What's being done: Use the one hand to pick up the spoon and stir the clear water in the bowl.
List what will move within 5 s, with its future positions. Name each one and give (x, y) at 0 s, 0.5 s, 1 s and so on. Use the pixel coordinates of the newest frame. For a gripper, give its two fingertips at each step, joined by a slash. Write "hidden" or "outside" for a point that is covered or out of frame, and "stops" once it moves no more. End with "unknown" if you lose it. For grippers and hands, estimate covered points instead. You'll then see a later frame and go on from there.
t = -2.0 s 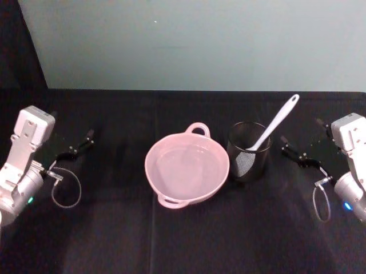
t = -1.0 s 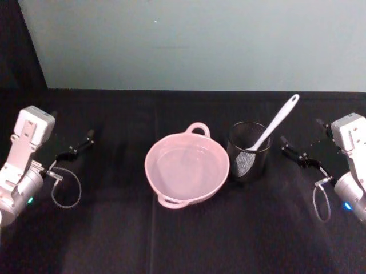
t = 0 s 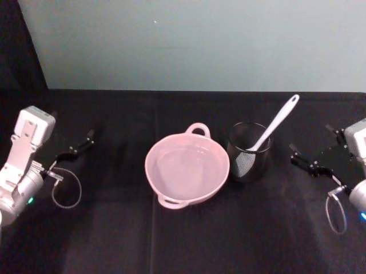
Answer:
white silicone spatula spoon: (265, 136) (265, 136) (265, 136) (265, 136) (265, 136) (265, 136) (269, 129) (265, 111) (264, 88) (265, 84) (264, 85)
robot's right gripper: (291, 148)/(325, 129) (276, 140)/(307, 126) (270, 115)/(297, 113) (275, 101)/(300, 104) (277, 97)/(297, 101) (283, 96)/(292, 98) (287, 92)/(290, 93) (269, 67)/(273, 65) (261, 43)/(265, 40) (263, 38)/(267, 35) (263, 39)/(266, 36)

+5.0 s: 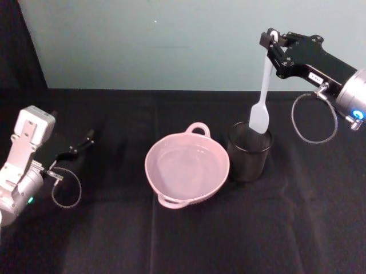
white silicone spatula spoon: (264, 85) (209, 91) (190, 124) (188, 121) (186, 119) (185, 122) (184, 134) (183, 141) (182, 128) (180, 123) (177, 131)
robot's right gripper: (263, 39)/(266, 36) (204, 46)/(207, 43) (182, 83)/(185, 79) (172, 104)/(175, 101) (164, 86)/(167, 83) (192, 80)/(195, 77) (198, 94)/(201, 91) (169, 105)/(172, 101) (156, 90)/(159, 87) (191, 80)/(194, 77) (203, 90)/(206, 87)

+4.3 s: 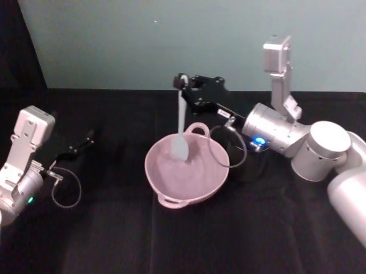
white silicone spatula spoon: (181, 120) (178, 128) (175, 135) (171, 139) (170, 127) (190, 123) (204, 133) (179, 140) (173, 130) (190, 126) (206, 129)
robot's right gripper: (174, 82)/(177, 79) (203, 84)/(206, 81) (192, 101)/(195, 98) (160, 100)/(163, 97) (159, 87)/(162, 84) (190, 82)/(194, 80) (201, 93)/(204, 90) (176, 104)/(179, 101) (162, 92)/(165, 89) (190, 80)/(193, 77) (204, 90)/(207, 88)

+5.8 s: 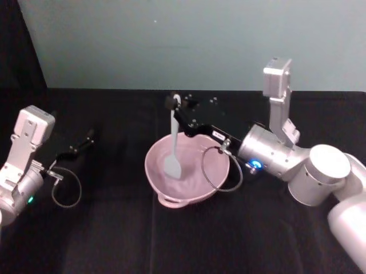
white silicone spatula spoon: (174, 139) (182, 127) (203, 123) (206, 132) (199, 130) (192, 127) (190, 125) (208, 127) (192, 141) (173, 138) (179, 129)
robot's right gripper: (168, 102)/(171, 99) (175, 86)/(178, 84) (201, 84)/(204, 82) (198, 98)/(201, 95) (173, 108)/(176, 105) (161, 96)/(163, 93) (188, 83)/(191, 81) (203, 88)/(206, 86) (186, 103)/(189, 100) (162, 102)/(165, 99) (168, 89)/(171, 86)

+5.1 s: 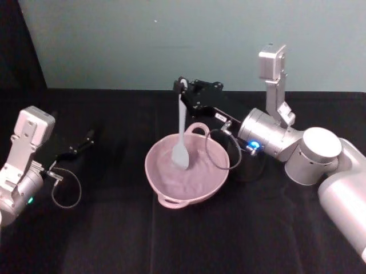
white silicone spatula spoon: (181, 127) (192, 121) (188, 122) (187, 111) (216, 90) (250, 86) (262, 101) (266, 115) (259, 127) (261, 131) (261, 132)
robot's right gripper: (175, 85)/(178, 83) (198, 79)/(201, 77) (182, 82)/(185, 79) (175, 79)/(178, 76) (213, 38)/(216, 35) (263, 35)/(267, 33) (278, 50)/(281, 49) (278, 74)/(280, 74) (271, 84)/(273, 84) (272, 86)/(280, 87) (272, 95)/(290, 97)

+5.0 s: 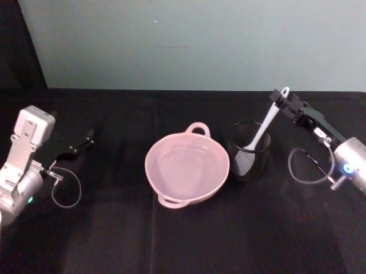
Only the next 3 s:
robot's right gripper: (272, 95)/(290, 97) (298, 122)/(323, 119) (294, 137)/(324, 122) (283, 112)/(314, 94) (280, 123)/(311, 107) (282, 121)/(313, 105) (282, 121)/(313, 105)

